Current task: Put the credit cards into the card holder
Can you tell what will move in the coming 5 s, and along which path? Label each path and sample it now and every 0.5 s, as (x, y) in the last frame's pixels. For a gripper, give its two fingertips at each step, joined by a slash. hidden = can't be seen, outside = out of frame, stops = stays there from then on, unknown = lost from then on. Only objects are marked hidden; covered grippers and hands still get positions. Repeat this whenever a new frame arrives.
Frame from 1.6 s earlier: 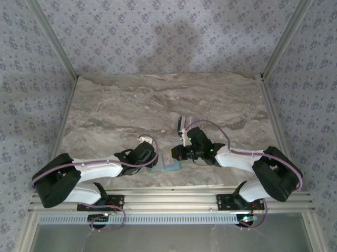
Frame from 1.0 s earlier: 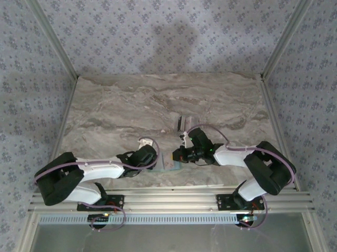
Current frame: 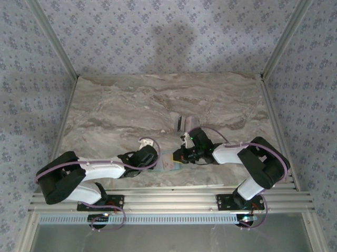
white credit card with pink pattern: (168, 161) (168, 161) (167, 161) (166, 160) (165, 160) (163, 160) (161, 161) (160, 161) (158, 160) stops
robot's left gripper: (146, 155)/(154, 156) (146, 154)/(154, 156) (147, 154)/(154, 156) (147, 154)/(154, 156) (147, 154)/(154, 156) (147, 154)/(154, 156) (145, 152)/(151, 153) (144, 160)/(145, 160) (146, 161)/(146, 161) stops
robot's right gripper: (172, 159)/(172, 159) (172, 159)/(172, 160) (170, 158)/(170, 159) (170, 158)/(170, 158) (169, 158)/(169, 158) (166, 159)/(166, 159) (165, 159)/(165, 159) (164, 159)/(164, 159) (163, 158)/(163, 158) (159, 159)/(159, 159) (158, 159)/(161, 159)

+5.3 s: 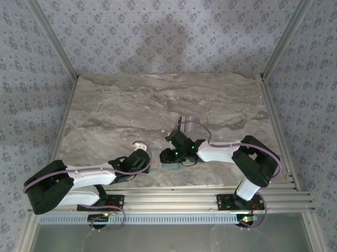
green card holder with blue sleeves: (164, 160) (163, 160) (165, 160) (165, 160) (167, 160) (169, 159) (173, 157) stops
white credit card with pink pattern: (156, 159) (156, 159) (157, 159) (157, 159) (159, 159) (161, 158) (164, 157) stops
robot's left gripper: (147, 160)/(148, 160) (147, 160)/(148, 160) (149, 159)/(150, 159) (149, 159)/(150, 159) (149, 159)/(150, 159) (155, 159)/(155, 159) (157, 158)/(158, 158) (158, 158)/(158, 158) (158, 158)/(158, 158) (156, 158)/(158, 158) (153, 158)/(156, 159)
robot's right gripper: (162, 159)/(167, 159) (169, 152)/(174, 151) (170, 154)/(176, 152) (171, 154)/(177, 152) (172, 153)/(172, 153) (173, 153)/(173, 152) (170, 150)/(170, 150) (162, 150)/(167, 149) (161, 153)/(171, 151) (158, 154)/(168, 153) (156, 154)/(166, 153)

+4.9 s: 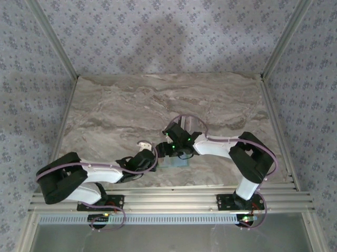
robot's left gripper: (154, 158)/(156, 159) (151, 157)/(155, 158) (149, 160)/(155, 161) (147, 158)/(155, 160) (156, 147)/(164, 148) (165, 124)/(173, 123) (168, 127)/(175, 126) (172, 128)/(179, 127) stops
robot's right gripper: (156, 154)/(166, 153) (153, 151)/(163, 150) (152, 140)/(162, 138) (171, 125)/(178, 125) (188, 121)/(193, 122) (189, 119)/(193, 120) (189, 122)/(192, 122) (188, 120)/(189, 120) (185, 121)/(188, 122) stops

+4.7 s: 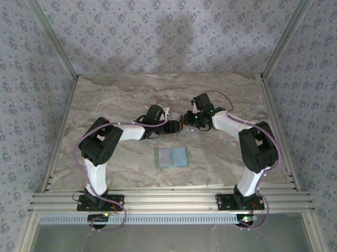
white credit card with pink pattern: (186, 124) (187, 123) (187, 123) (189, 122) (192, 121) (195, 120) (194, 123) (186, 138) (178, 148) (172, 154) (172, 153)
robot's left gripper: (174, 128)/(180, 127) (175, 128)/(181, 127) (175, 127)/(181, 127) (175, 128)/(181, 127) (175, 128)/(182, 127) (172, 128)/(179, 128) (165, 129)/(172, 129) (155, 134)/(164, 134) (148, 137)/(158, 138) (151, 146)/(160, 148) (155, 148)/(164, 151)
robot's right gripper: (184, 121)/(188, 122) (183, 120)/(186, 121) (185, 120)/(185, 120) (189, 119)/(190, 119) (196, 119)/(197, 119) (200, 118)/(201, 118) (199, 119)/(199, 119) (189, 133)/(189, 133) (178, 148)/(179, 148) (176, 152)/(176, 152) (176, 152)/(176, 152)

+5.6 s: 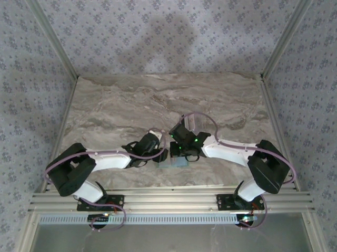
robot's left gripper: (157, 150)/(166, 152) (157, 149)/(166, 152) (155, 145)/(164, 147) (153, 153)/(157, 154) (153, 154)/(157, 155) (154, 154)/(157, 155) (154, 154)/(157, 154) (155, 154)/(158, 154) (155, 153)/(158, 154) (155, 153)/(159, 154) (156, 157)/(157, 158)

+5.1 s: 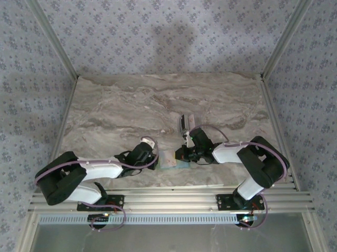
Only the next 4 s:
white credit card with pink pattern: (171, 159) (171, 158) (172, 157) (174, 157) (174, 158) (173, 158) (167, 156) (166, 156) (164, 155)
robot's left gripper: (156, 157)/(157, 158) (160, 156)/(160, 156) (161, 155)/(161, 155) (163, 155)/(163, 155) (164, 154)/(164, 154) (164, 154)/(164, 154) (159, 155)/(159, 155) (157, 154)/(157, 154) (156, 154)/(156, 154)

